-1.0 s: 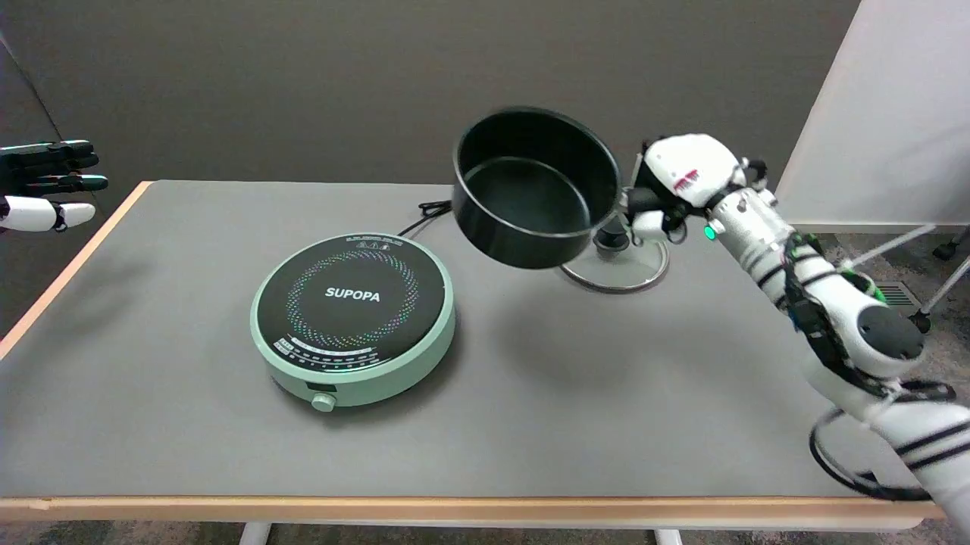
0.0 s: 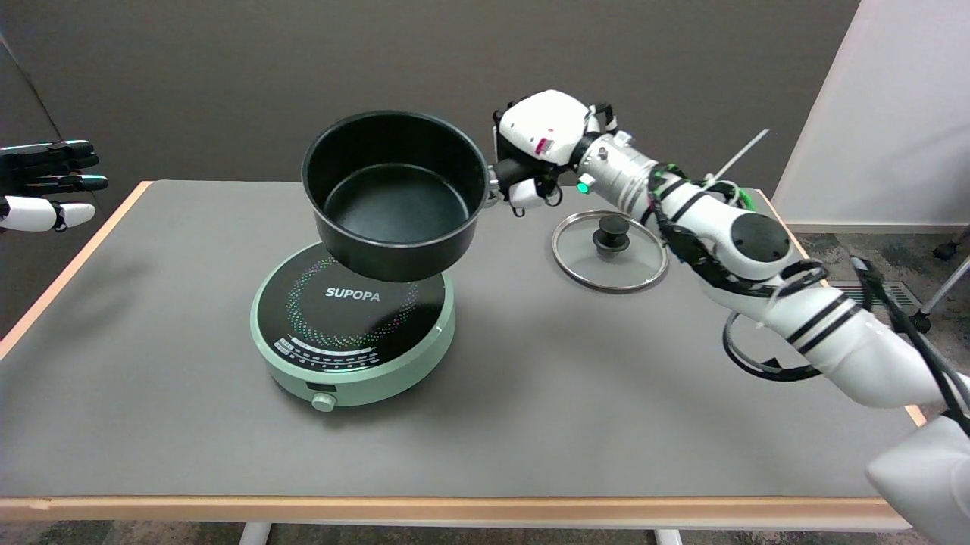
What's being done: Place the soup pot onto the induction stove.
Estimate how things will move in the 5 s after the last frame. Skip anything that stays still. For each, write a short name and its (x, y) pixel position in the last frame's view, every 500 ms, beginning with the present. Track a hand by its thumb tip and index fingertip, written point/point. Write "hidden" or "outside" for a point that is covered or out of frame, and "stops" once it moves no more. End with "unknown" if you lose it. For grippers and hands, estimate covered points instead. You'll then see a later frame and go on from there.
black soup pot with handle: (400, 194) (388, 198) (370, 197) (369, 201) (375, 207) (380, 210) (369, 215) (360, 232) (351, 249) (344, 260) (339, 264)
right robot hand: (514, 204)/(508, 171) (493, 210)/(490, 183) (473, 213)/(471, 185) (471, 220)/(469, 190) (478, 228)/(475, 196) (486, 231)/(481, 199) (480, 238)/(477, 204) (472, 253)/(467, 219) (463, 268)/(457, 233) (455, 278)/(449, 244) (449, 281)/(443, 247)

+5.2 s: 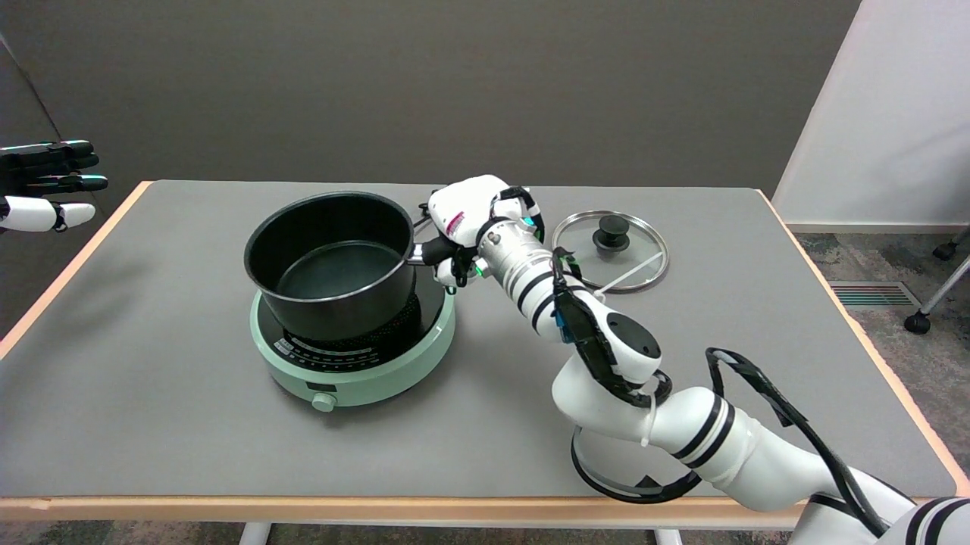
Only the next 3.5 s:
right robot hand: (447, 282)/(441, 248) (447, 283)/(441, 251) (449, 288)/(439, 250) (452, 297)/(434, 238) (455, 314)/(423, 208) (464, 318)/(421, 179) (480, 304)/(432, 148) (496, 290)/(443, 118)

